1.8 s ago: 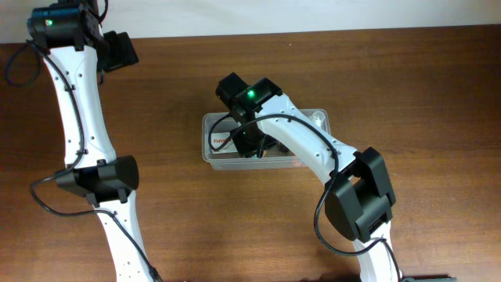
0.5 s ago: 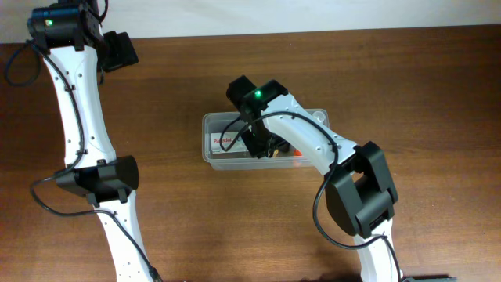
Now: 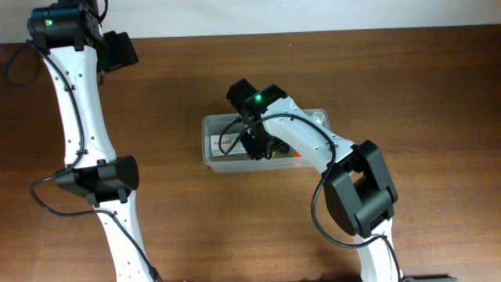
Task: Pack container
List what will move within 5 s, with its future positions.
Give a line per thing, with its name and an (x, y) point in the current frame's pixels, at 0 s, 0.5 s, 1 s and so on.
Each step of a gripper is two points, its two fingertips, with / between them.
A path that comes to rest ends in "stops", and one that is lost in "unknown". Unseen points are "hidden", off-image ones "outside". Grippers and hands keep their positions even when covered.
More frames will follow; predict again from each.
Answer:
robot's right gripper: (260, 155)/(269, 150) (258, 157)/(271, 150) (258, 157)/(271, 150) (258, 157)/(271, 150) (256, 142)/(269, 134) (304, 133)/(324, 121) (459, 279)/(499, 241) outside outside outside outside

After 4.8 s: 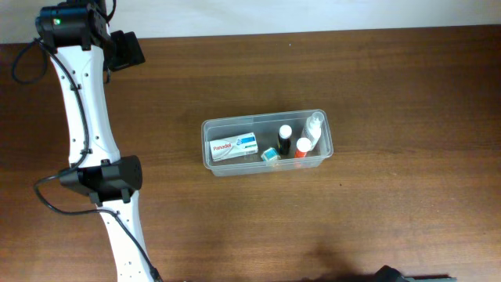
robot's right gripper: outside outside/(450, 245) (315, 261)/(338, 206) (292, 250)/(309, 199) (282, 243)/(297, 199) (279, 232)/(298, 197) (295, 201)/(324, 184) (296, 199)/(326, 183) (314, 185)/(346, 175) (381, 165)/(414, 177) (382, 165)/(416, 178)

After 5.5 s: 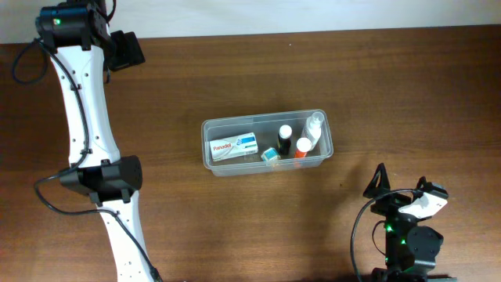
robot's left gripper: (96, 73)/(136, 59) (96, 73)/(136, 59) (96, 73)/(136, 59) (96, 73)/(136, 59) (80, 53)/(124, 37) (33, 50)/(101, 31) outside outside outside outside outside

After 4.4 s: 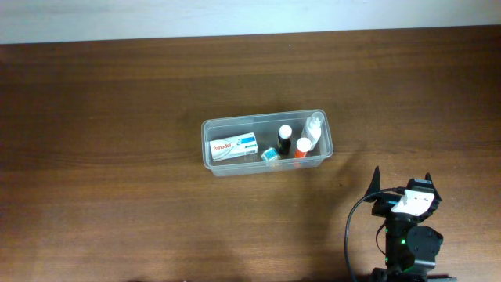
robot's left gripper: outside outside outside outside outside (81, 187)/(144, 193) (126, 170)/(173, 175) (136, 177)/(179, 180) (131, 183)/(174, 184) (120, 185)/(163, 182) (119, 185)/(163, 182)

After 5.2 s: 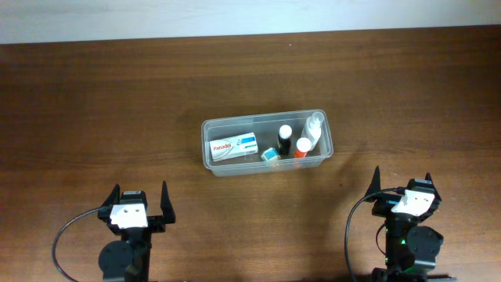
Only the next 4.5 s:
robot's right gripper: (378, 168)/(421, 175) (378, 168)/(421, 175) (378, 168)/(421, 175) (378, 168)/(421, 175) (375, 168)/(418, 174) (360, 170)/(402, 170) (356, 170)/(398, 169) (352, 171)/(393, 168) stops

